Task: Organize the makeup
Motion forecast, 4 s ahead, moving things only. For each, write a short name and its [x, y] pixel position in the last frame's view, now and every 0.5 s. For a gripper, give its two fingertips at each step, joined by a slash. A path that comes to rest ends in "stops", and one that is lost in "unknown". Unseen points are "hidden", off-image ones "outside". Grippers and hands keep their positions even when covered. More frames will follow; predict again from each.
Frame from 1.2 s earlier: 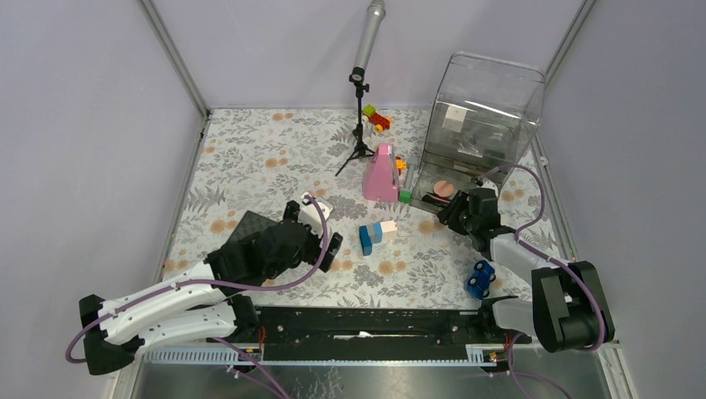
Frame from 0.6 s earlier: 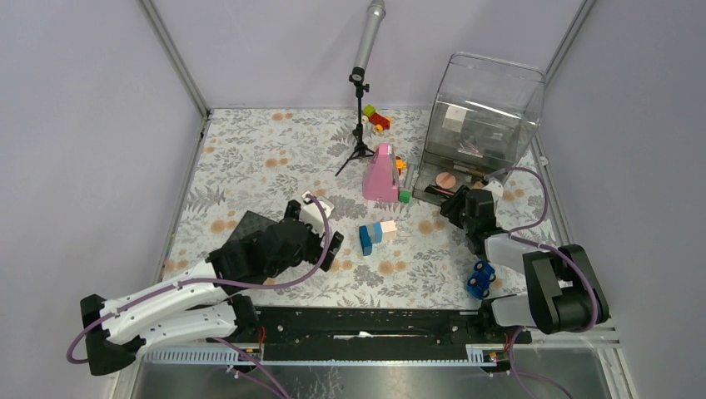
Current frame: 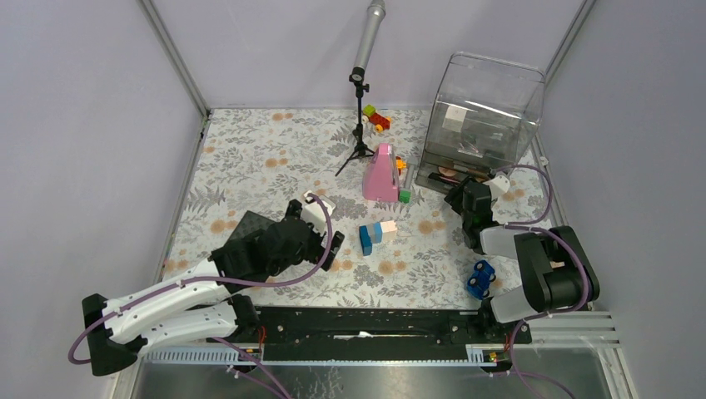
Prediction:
robot's left gripper: [311, 224]/[339, 245] [311, 224]/[339, 245] [312, 225]/[340, 246] [311, 224]/[339, 246] [312, 224]/[339, 245] [309, 223]/[338, 244] [292, 216]/[324, 231] [279, 217]/[313, 225] [271, 217]/[305, 223]
robot's right gripper: [453, 189]/[465, 198] [456, 183]/[467, 192] [461, 184]/[462, 185] [460, 179]/[462, 180] [462, 177]/[464, 178] [459, 168]/[462, 170] [448, 176]/[468, 183] [456, 210]/[485, 215] [461, 212]/[492, 219]

